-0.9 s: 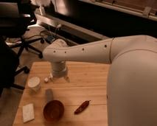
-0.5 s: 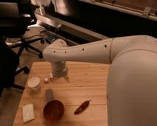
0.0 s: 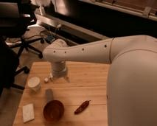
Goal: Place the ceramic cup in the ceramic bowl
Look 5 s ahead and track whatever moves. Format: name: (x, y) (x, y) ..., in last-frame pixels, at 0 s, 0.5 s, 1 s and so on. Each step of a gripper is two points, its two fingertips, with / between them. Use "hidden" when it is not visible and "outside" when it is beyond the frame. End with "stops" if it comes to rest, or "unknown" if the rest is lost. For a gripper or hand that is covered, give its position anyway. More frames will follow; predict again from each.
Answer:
white ceramic cup: (35, 84) (35, 84) (35, 84) (35, 84) (35, 84) (35, 84) (35, 84) (35, 84) (35, 83) (37, 83) (42, 91)
robot's right gripper: (55, 83)/(70, 82) (55, 83)/(70, 82) (55, 83)/(70, 82) (52, 82)/(67, 80) (41, 82)/(56, 78) (32, 82)/(47, 78) (31, 83)/(46, 78) (35, 85)/(47, 81) (40, 83)/(42, 83) (44, 80)/(45, 79) (51, 85)/(52, 85)

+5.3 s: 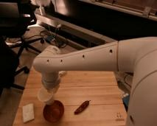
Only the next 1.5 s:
white ceramic cup: (46, 96) (51, 108) (51, 110) (51, 112)
robot's right gripper: (53, 93)/(55, 92) (57, 102)/(58, 102) (54, 113)/(61, 106) (48, 114)/(65, 101)

